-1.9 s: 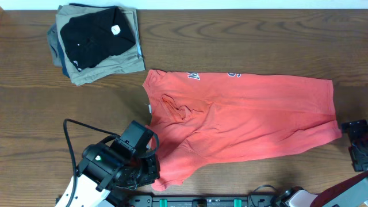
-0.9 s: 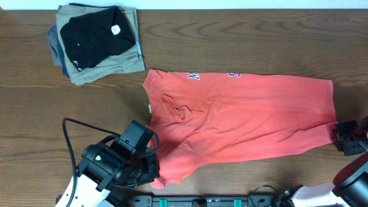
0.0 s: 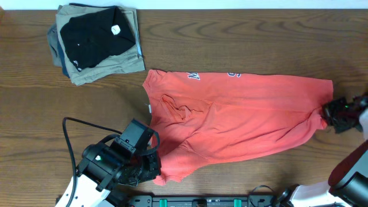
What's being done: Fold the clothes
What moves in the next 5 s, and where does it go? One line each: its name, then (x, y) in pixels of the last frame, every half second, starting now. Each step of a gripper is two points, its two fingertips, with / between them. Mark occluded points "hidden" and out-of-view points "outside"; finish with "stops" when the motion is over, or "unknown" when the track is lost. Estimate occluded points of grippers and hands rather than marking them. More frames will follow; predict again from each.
robot's right gripper: (321, 113)/(321, 114) (317, 97)/(331, 118) (333, 110)/(339, 119) (322, 114)/(327, 123) (303, 105)/(307, 110) (295, 87)/(313, 107) (312, 96)/(325, 108) (310, 108)/(317, 115) (307, 111)/(314, 117) (308, 115)/(310, 117) (313, 113)/(313, 113)

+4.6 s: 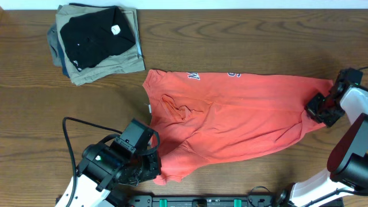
coral red t-shirt: (227, 117) (227, 117) (228, 118) (229, 119) (232, 118) (232, 112) (233, 107) stops
robot's left gripper: (158, 170)/(159, 169) (158, 170)/(159, 169) (158, 170)/(158, 170) (158, 170)/(158, 169) (153, 151)/(154, 151) (145, 119)/(145, 119) (156, 96)/(156, 95) (154, 86)/(155, 86) (154, 85)/(154, 85) (153, 88)/(154, 88) (153, 89)/(154, 88)
robot's right gripper: (309, 115)/(310, 116) (314, 114)/(314, 114) (328, 128)/(328, 128) (332, 141)/(332, 141) (348, 145)/(348, 145) (353, 136)/(353, 136) (357, 108)/(358, 109) (347, 99)/(347, 100) (323, 102)/(337, 123) (325, 116)/(342, 138) (324, 118)/(340, 140)

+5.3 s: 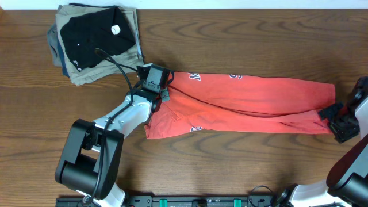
robot's left gripper: (152, 91)/(153, 90) (152, 91)/(153, 91) (152, 93)/(153, 92) (152, 93)/(153, 92) (152, 93)/(153, 92) (152, 92)/(153, 92) (153, 89)/(154, 89) (148, 89)/(157, 87) (152, 74)/(167, 72) (190, 107)/(191, 107) (180, 109)/(181, 109)
robot's right gripper: (324, 121)/(336, 137) (332, 125)/(340, 139) (326, 127)/(332, 138) (326, 129)/(330, 136) (329, 132)/(329, 132) (332, 116)/(332, 116) (335, 94)/(335, 94) (329, 91)/(338, 105) (326, 82)/(339, 100) (280, 91)/(280, 91) (271, 106)/(274, 107)

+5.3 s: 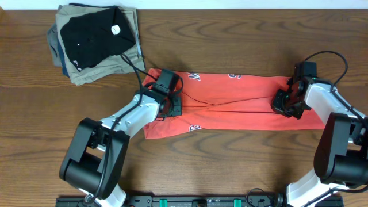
coral red t-shirt: (232, 103) (225, 108) (218, 114) (213, 119) (213, 119) (214, 120) (223, 120) (226, 119) (216, 119) (212, 120) (210, 120)
robot's left gripper: (172, 109)/(172, 109) (157, 117)/(157, 117) (134, 129)/(135, 129) (115, 131)/(140, 119) stops
robot's right gripper: (275, 110)/(277, 111) (277, 113)/(277, 113) (289, 116)/(291, 117) (311, 101)/(330, 118) (301, 103)/(318, 118) (297, 114)/(297, 114) (326, 106)/(326, 106) (300, 98)/(300, 98) (262, 103)/(262, 103) (241, 115)/(243, 116) (232, 117)/(243, 119)

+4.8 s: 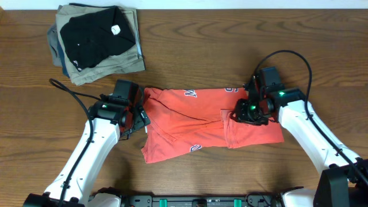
robot's right gripper: (230, 116)/(240, 118) (247, 110)/(268, 117) (244, 117)/(259, 122) (241, 119)/(254, 124) (241, 117)/(253, 121) (241, 117)/(252, 122) (246, 115)/(246, 115) (242, 99)/(242, 99) (229, 97)/(238, 101) (237, 87)/(247, 92) (232, 101)/(232, 101)

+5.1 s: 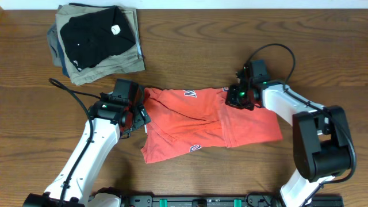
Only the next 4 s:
coral red t-shirt: (209, 120) (207, 119) (207, 119) (207, 119) (213, 119) (222, 121) stops
robot's left gripper: (115, 130)/(140, 117) (115, 132)/(140, 120) (115, 134)/(140, 121) (115, 134)/(140, 121) (115, 134)/(140, 122) (117, 134)/(142, 122) (136, 129)/(161, 123) (151, 132)/(173, 126) (167, 129)/(184, 124)
robot's right gripper: (225, 102)/(225, 102) (227, 105)/(230, 106) (259, 95)/(267, 99) (256, 115)/(256, 115) (272, 120)/(272, 120) (287, 124)/(287, 124) (302, 85)/(323, 104) (318, 91)/(338, 113) (318, 91)/(338, 114)

